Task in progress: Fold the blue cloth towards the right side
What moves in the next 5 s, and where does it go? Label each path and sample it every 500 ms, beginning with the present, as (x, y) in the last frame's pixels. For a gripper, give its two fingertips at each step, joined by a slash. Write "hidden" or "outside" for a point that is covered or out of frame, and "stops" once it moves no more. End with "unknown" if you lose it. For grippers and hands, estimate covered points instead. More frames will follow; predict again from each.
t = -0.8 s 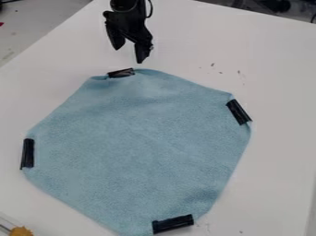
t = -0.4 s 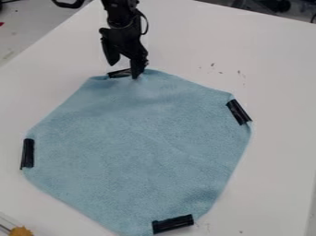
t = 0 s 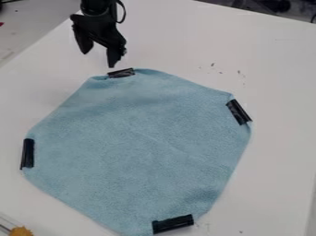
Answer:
blue cloth: (137, 149) (137, 149) (137, 149) (137, 149) (136, 149) (136, 149) (134, 149) (132, 149) (130, 149) (134, 146) (145, 144)
black robot gripper: (85, 54)/(111, 67) (17, 90)/(54, 98) (0, 136)/(37, 140) (9, 152)/(35, 152) (17, 146)/(29, 146) (26, 134)/(33, 134) (26, 134)/(35, 134) (25, 136)/(36, 137) (23, 138)/(36, 139) (42, 118)/(50, 120) (89, 109)/(96, 110)

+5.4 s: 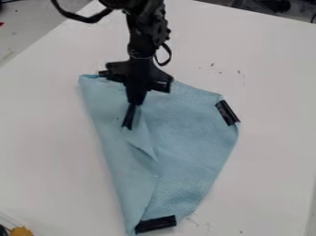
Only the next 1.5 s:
blue cloth: (155, 142) (157, 141) (159, 140) (161, 139)
black robot gripper: (132, 103)/(139, 105) (148, 102)/(165, 104) (165, 100)/(192, 102) (178, 99)/(213, 101)

